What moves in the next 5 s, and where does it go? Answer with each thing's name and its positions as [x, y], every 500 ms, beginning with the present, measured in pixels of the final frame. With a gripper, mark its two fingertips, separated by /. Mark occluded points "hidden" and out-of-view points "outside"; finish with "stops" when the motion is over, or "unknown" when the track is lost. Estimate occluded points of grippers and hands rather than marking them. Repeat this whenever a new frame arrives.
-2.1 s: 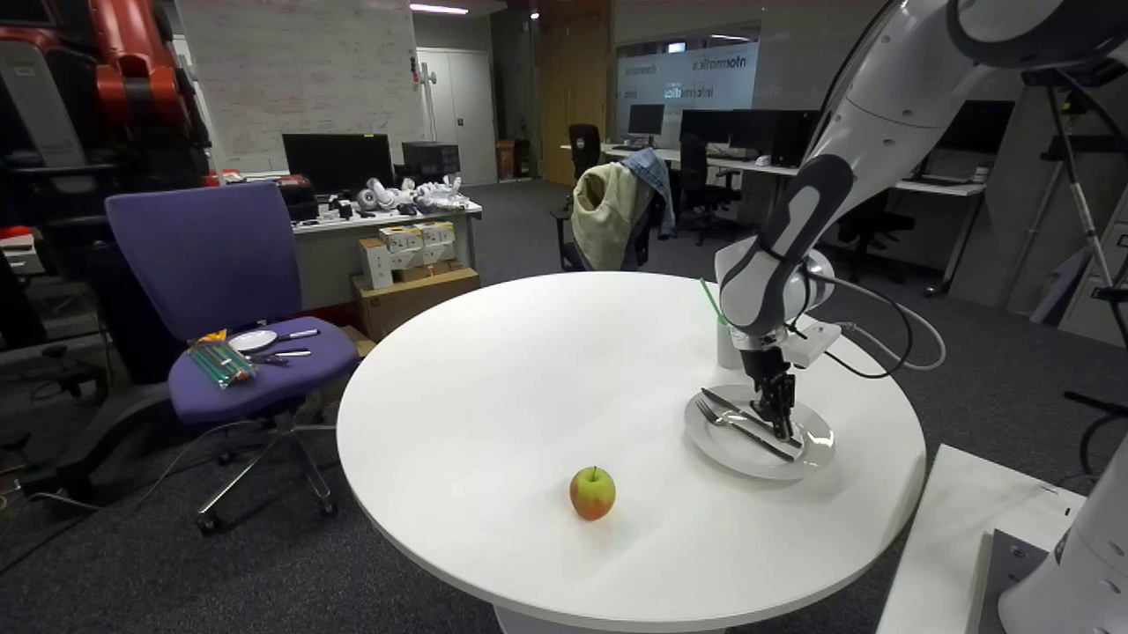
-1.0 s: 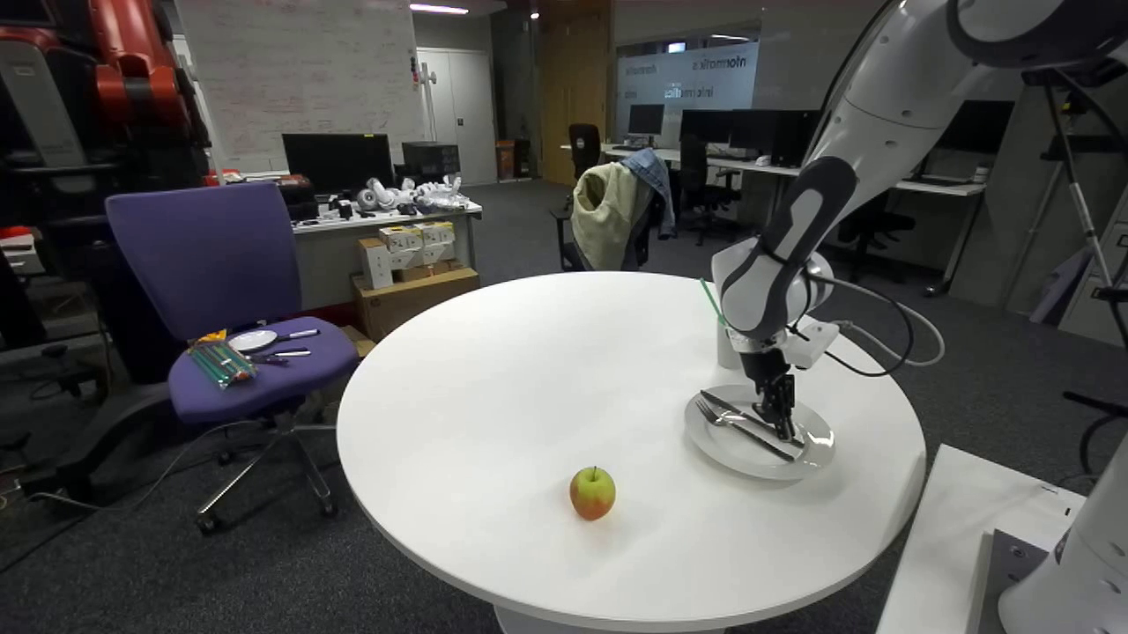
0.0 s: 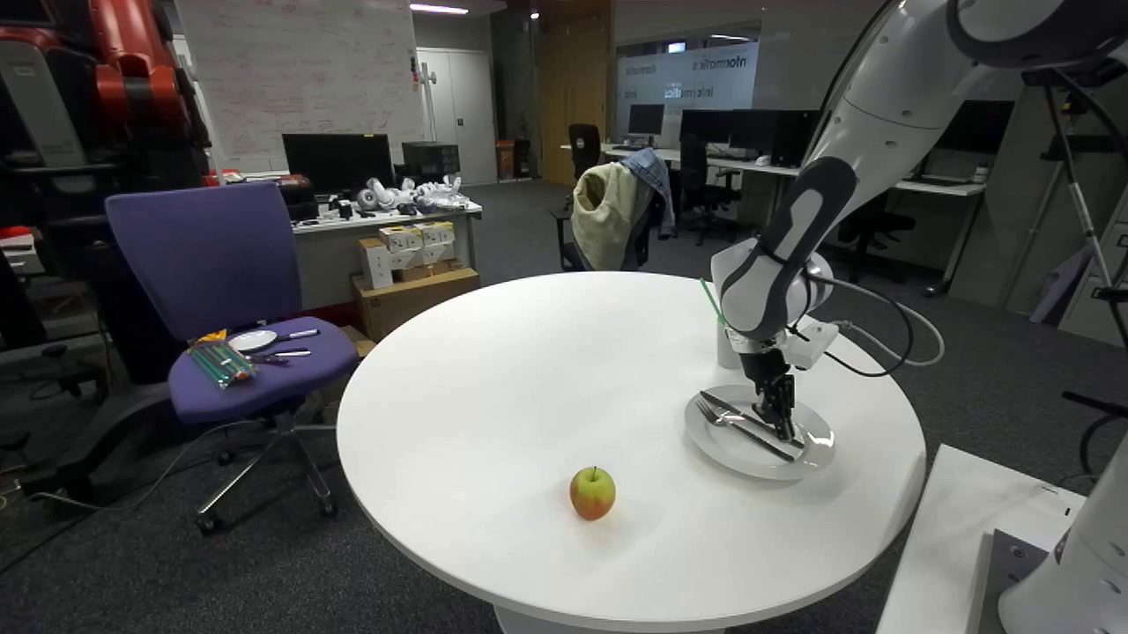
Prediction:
gripper: [789, 436]/[786, 439] [789, 436]/[787, 439] [789, 436]/[787, 440] [789, 437]/[787, 440] [792, 434]/[786, 443] [792, 436]/[787, 441] [789, 431]/[786, 436] [787, 417]/[785, 419] [787, 372]/[785, 374] [800, 322]/[797, 324] [816, 292]/[808, 299]

